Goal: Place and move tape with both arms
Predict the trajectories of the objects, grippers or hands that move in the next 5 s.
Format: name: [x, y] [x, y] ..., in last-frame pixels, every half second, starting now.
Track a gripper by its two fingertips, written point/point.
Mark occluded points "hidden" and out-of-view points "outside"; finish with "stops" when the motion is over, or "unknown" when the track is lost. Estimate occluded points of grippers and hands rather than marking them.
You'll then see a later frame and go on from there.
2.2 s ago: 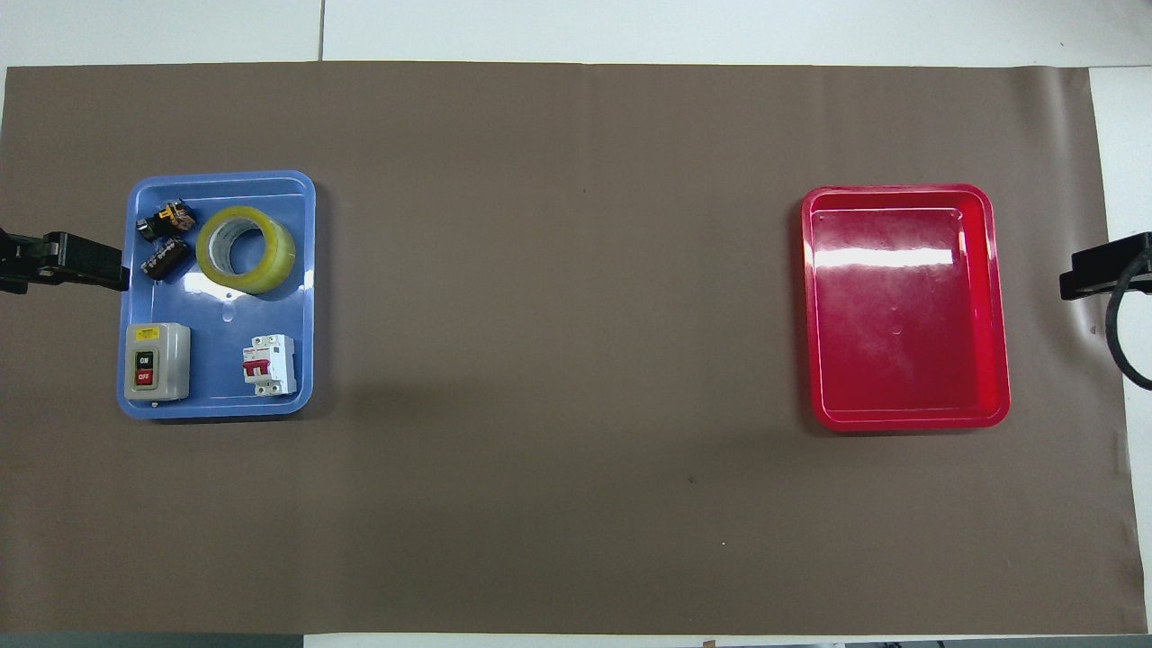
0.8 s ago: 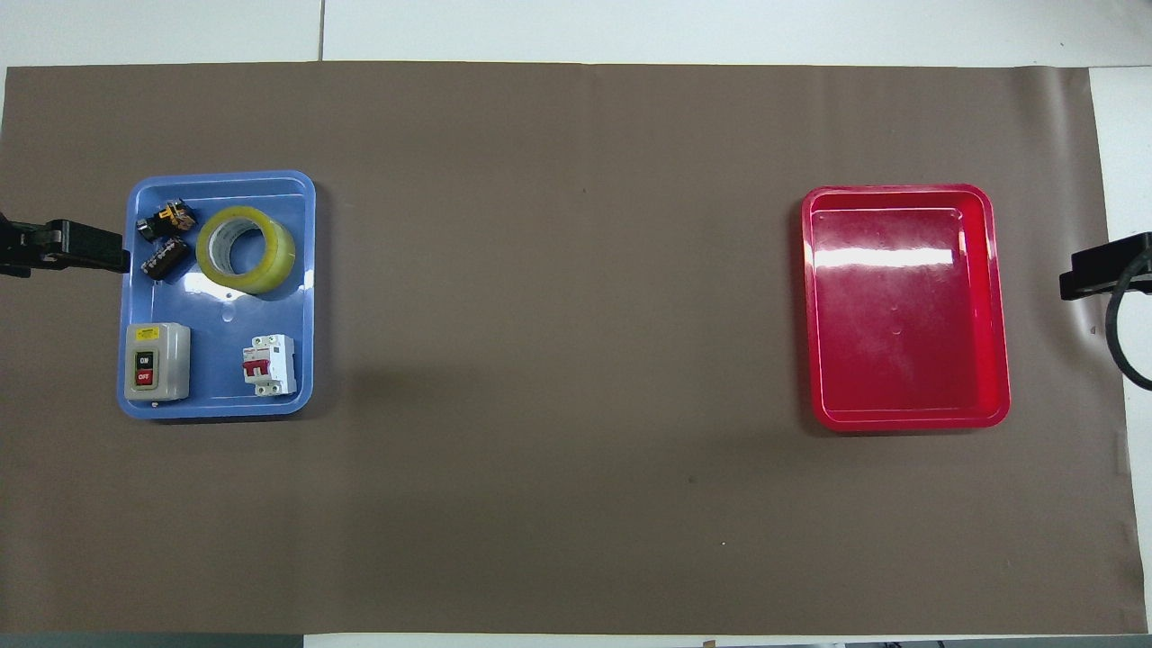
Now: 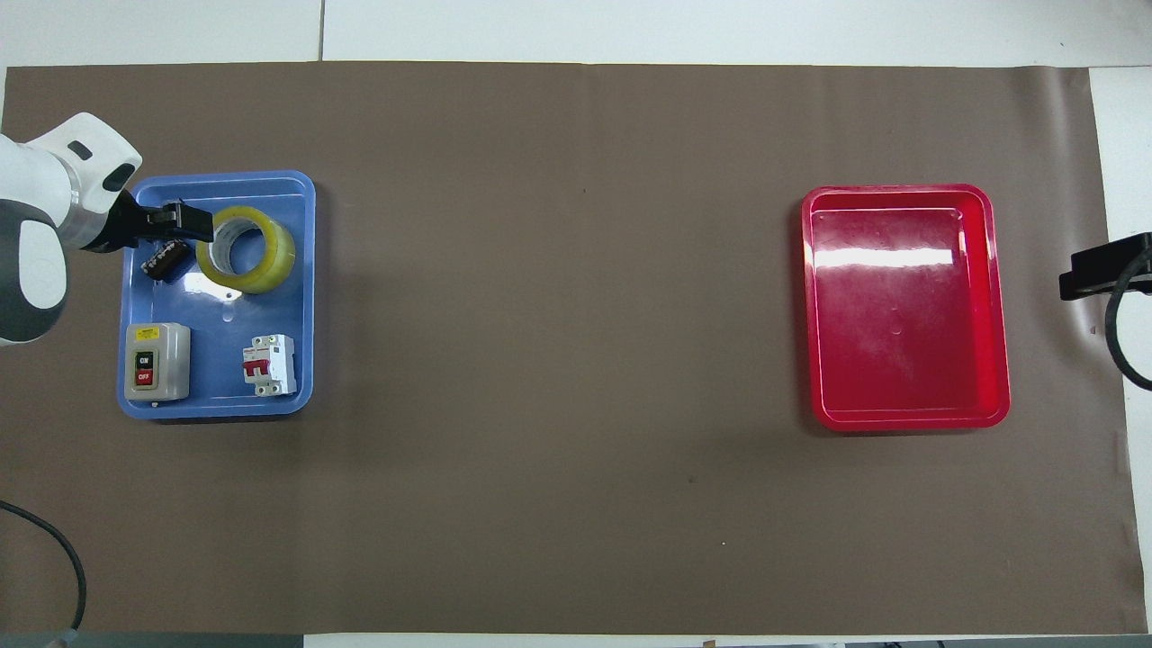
yellow tape roll: [245, 250] [245, 250] [245, 250] [244, 248] [234, 244] [252, 223] [384, 195] [580, 186] [680, 213] [701, 221] [707, 225]
robot's left gripper: [201, 228]/[130, 235] [226, 243]/[164, 251] [232, 244]/[173, 253] [222, 243]/[191, 248] [209, 243]/[194, 245] [180, 232]/[163, 235] [347, 202]/[332, 211] [555, 200]/[542, 214] [653, 229]/[638, 243] [671, 239]/[656, 254] [675, 242]/[660, 257]

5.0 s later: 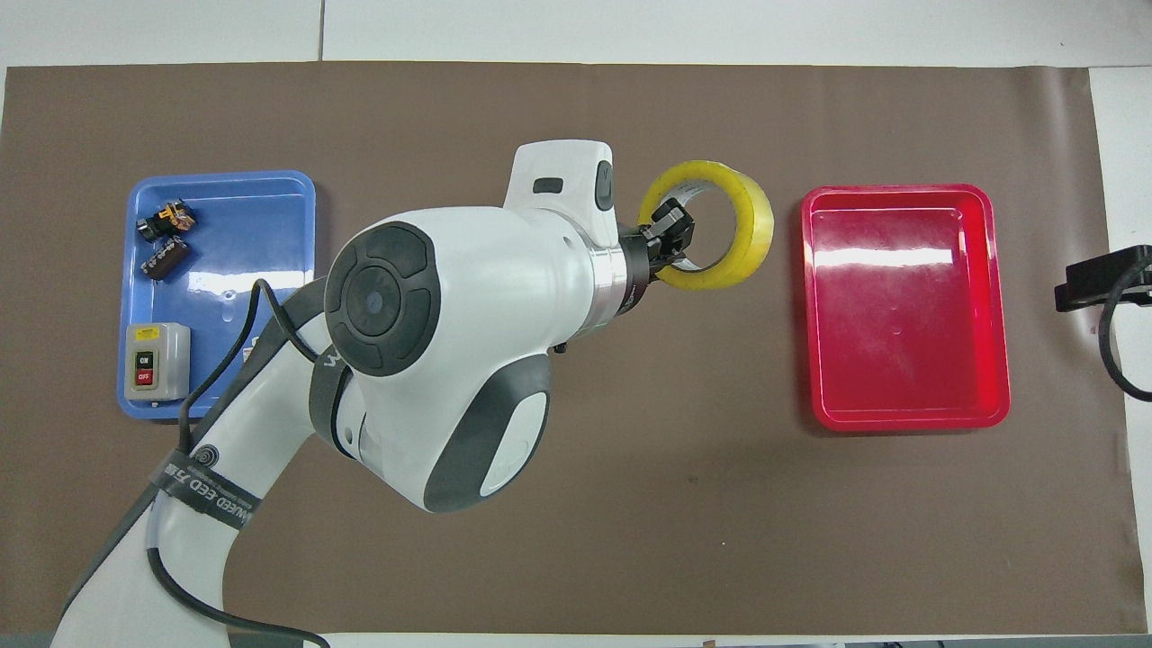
yellow tape roll: [707, 225] [707, 225] [706, 227] [706, 227] [664, 264] [599, 317] [571, 336] stops
robot's left gripper: [675, 242]/[660, 257] [674, 243]/[660, 257] [674, 243]/[660, 258] [674, 243]/[660, 258] [642, 268]/[628, 280] [565, 330]/[551, 337] [540, 336]/[526, 342] [553, 326]/[517, 339] [469, 297]/[397, 315] [312, 277]/[231, 288] [177, 251]/[85, 262]
robot's right gripper: outside/[1068, 297] outside/[1067, 297] outside/[1067, 297] [1135, 278]/[1035, 272] [1012, 226]/[944, 207] [962, 199]/[903, 172] [875, 204]/[806, 185] [882, 204]/[813, 184] [849, 218]/[774, 203] [709, 253]/[633, 250] [652, 288]/[581, 296]

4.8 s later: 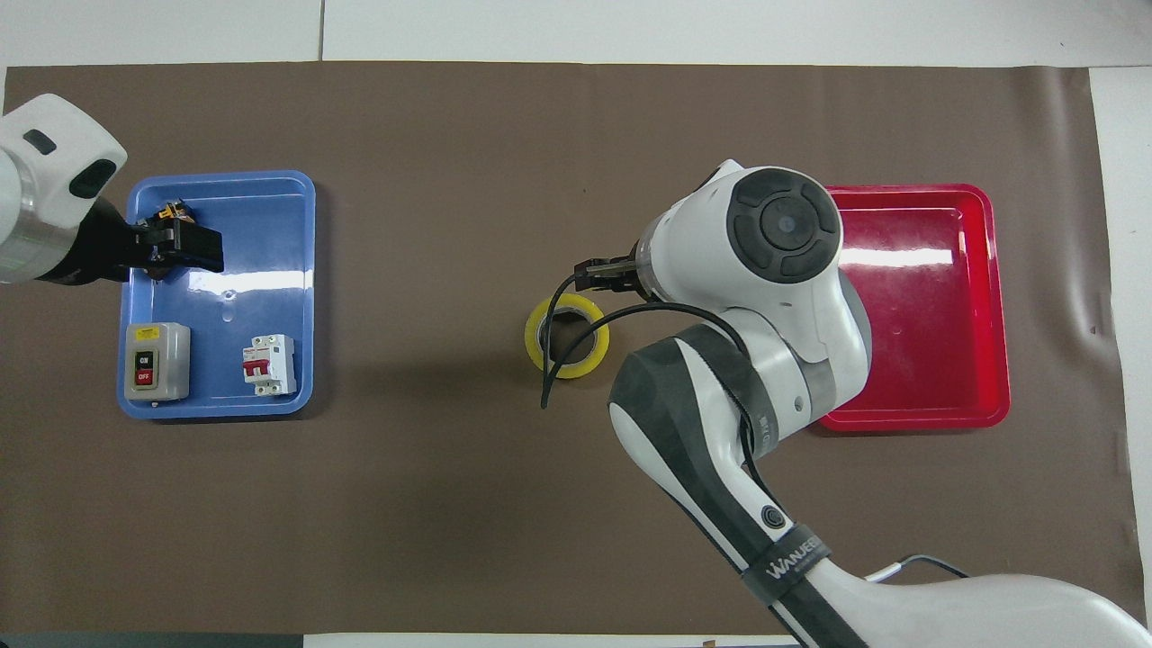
yellow tape roll: [567, 337] [567, 337] [567, 337] [567, 337] [574, 323] [731, 286] [876, 296] [932, 316] [916, 317] [909, 315] [899, 312]
robot's left gripper: [212, 257]/[123, 268] [153, 253]/[60, 266] [141, 260]/[49, 267] [144, 267]/[51, 272] [134, 268]/[40, 274] stops
robot's right gripper: [671, 275]/[598, 279] [630, 302]/[566, 317] [630, 318]/[569, 335] [617, 325]/[582, 334] [608, 324]/[594, 328] [762, 268]/[744, 271] [943, 281]/[927, 285] [975, 304]/[960, 308] [949, 305]/[935, 309] [941, 303]/[927, 306] [932, 297]/[906, 303]

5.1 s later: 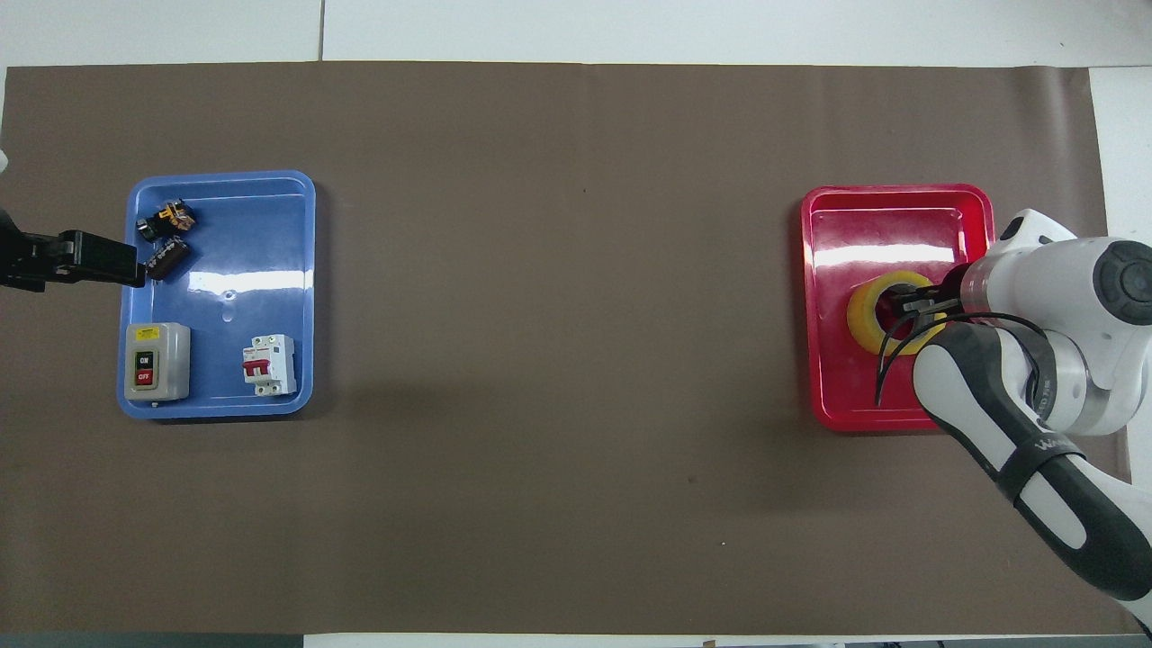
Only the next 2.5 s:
robot's right gripper: [935, 290]/[900, 299] [1018, 240]/[942, 251] [1122, 263]/[1023, 258] outside/[1093, 272] outside/[1079, 268] outside/[1039, 274]

